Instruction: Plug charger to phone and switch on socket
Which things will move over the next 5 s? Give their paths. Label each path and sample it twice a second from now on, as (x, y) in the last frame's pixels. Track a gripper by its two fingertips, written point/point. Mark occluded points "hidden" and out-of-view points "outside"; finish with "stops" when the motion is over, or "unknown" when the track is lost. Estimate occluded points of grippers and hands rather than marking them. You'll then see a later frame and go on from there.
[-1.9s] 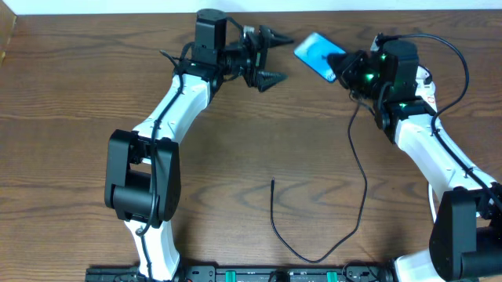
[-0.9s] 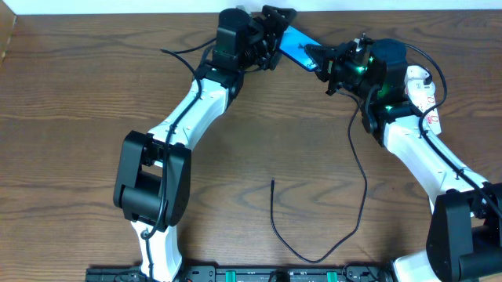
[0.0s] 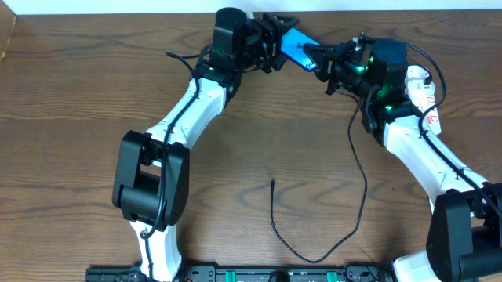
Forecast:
blue-screen smartphone: (300, 49) (298, 49) (298, 50) (296, 51) (277, 44) (240, 56) (209, 66) stops
robot's left gripper: (293, 43)/(297, 20) (289, 39)/(291, 22) (289, 32)/(289, 28) (289, 31)/(289, 29) (267, 26)/(267, 24) (237, 39)/(237, 38) (215, 40)/(215, 39) stops
robot's right gripper: (302, 49)/(302, 49) (300, 50)/(300, 50) (300, 50)/(300, 50) (292, 45)/(290, 65) (298, 39)/(298, 70) (310, 55)/(316, 73) (274, 116)/(295, 132) (261, 162)/(294, 175) (256, 181)/(288, 192) (266, 186)/(278, 190) (271, 193)/(275, 194)

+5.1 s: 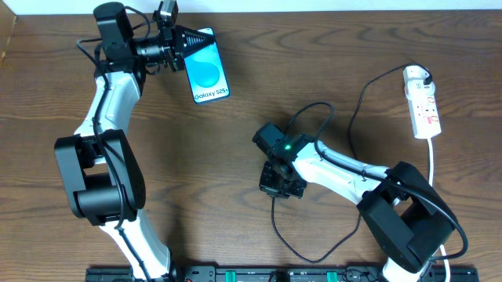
blue-screen smartphone: (206, 66) (206, 66) (206, 66) (206, 66) (206, 66) (206, 66) (206, 66) (211, 64) (223, 59) (236, 55) (238, 54)
black charger cable: (351, 169) (349, 168) (350, 168) (351, 168) (351, 168) (351, 168) (349, 166) (345, 160) (342, 151) (338, 142) (338, 142)
robot's left gripper: (213, 40)/(213, 39) (213, 40)/(213, 39) (213, 40)/(213, 39) (213, 40)/(213, 39) (213, 40)/(213, 39) (213, 40)/(213, 39) (213, 40)/(213, 39) (213, 40)/(213, 39) (211, 29)/(211, 29) (236, 29)/(236, 28) (240, 27)/(240, 26)
robot's right gripper: (273, 193)/(273, 194) (264, 192)/(278, 196) (269, 192)/(276, 194) (269, 190)/(276, 192) (272, 185)/(276, 187) (272, 186)/(278, 188) (275, 187)/(275, 187) (256, 149)/(256, 149) (256, 115)/(256, 115) stops

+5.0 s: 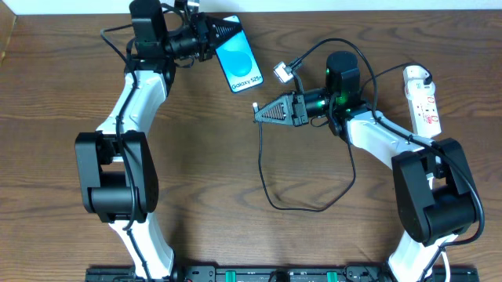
blue-screen smartphone: (238, 54) (243, 56) (248, 59) (253, 61) stops
robot's left gripper: (240, 27)/(240, 26) (253, 32)/(253, 31) (254, 32)/(255, 32) (259, 34)/(259, 33) (259, 34)/(260, 33) (260, 34)/(260, 33) (259, 33)/(260, 33) (262, 34)/(262, 33) (265, 32)/(265, 32) stops

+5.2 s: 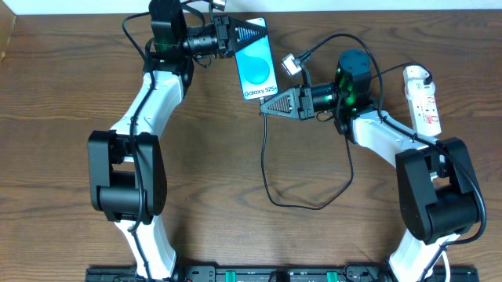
blue-screen smartphone: (256, 59) (253, 58) (239, 57) (226, 55) (225, 55) (239, 75) (258, 99) (274, 121) (280, 128) (281, 136) (281, 136)
black charger cable: (340, 139) (339, 139) (334, 137) (328, 135) (327, 135) (333, 142) (340, 152) (347, 160) (351, 162) stops
robot's left gripper: (265, 31)/(266, 31) (266, 32)/(266, 32) (237, 27)/(237, 26) (229, 27)/(229, 26) (229, 26)/(229, 26) (230, 31)/(230, 31) (258, 77)/(258, 76) (286, 101)/(287, 101) (287, 111)/(288, 110) (285, 118)/(286, 117) (283, 119)/(289, 116)
robot's right gripper: (263, 109)/(263, 109) (263, 107)/(262, 105) (264, 105)/(262, 102) (271, 95)/(279, 105) (275, 108)/(290, 119) (291, 111)/(317, 120) (320, 90)/(355, 98) (323, 90)/(359, 98) stops

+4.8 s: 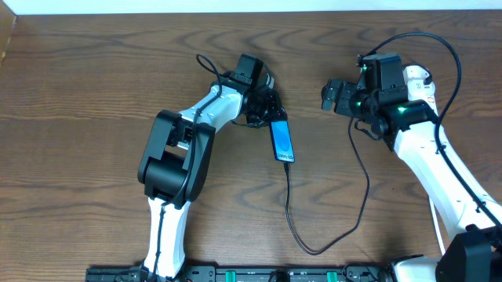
robot's left gripper: (285, 118)/(286, 117) (282, 120)/(294, 114) (274, 123)/(297, 112) (261, 126)/(286, 115) (238, 116)/(267, 111) (211, 93)/(247, 95) stops
robot's right gripper: (323, 91)/(359, 99) (323, 91)/(359, 99) (323, 91)/(359, 99) (323, 91)/(359, 99) (323, 91)/(359, 99) (324, 96)/(360, 104) (337, 92)/(372, 100) (417, 70)/(456, 81) (425, 81)/(461, 90) (409, 96)/(439, 106) (412, 85)/(443, 93)

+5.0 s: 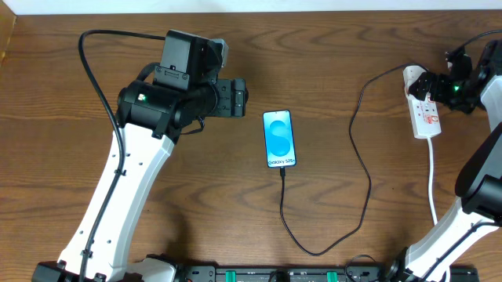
robot's left gripper: (210, 92)/(246, 94) (210, 92)/(246, 94) (210, 92)/(246, 94) (210, 92)/(246, 94) (210, 92)/(246, 94) (210, 92)/(246, 94) (210, 92)/(246, 95) (203, 124)/(239, 130) (185, 140)/(221, 146) (146, 154)/(182, 151) (142, 161)/(177, 157)
robot's right gripper: (412, 85)/(443, 93) (401, 85)/(431, 92) (401, 87)/(431, 95) (423, 86)/(457, 99) (453, 59)/(498, 69) stops

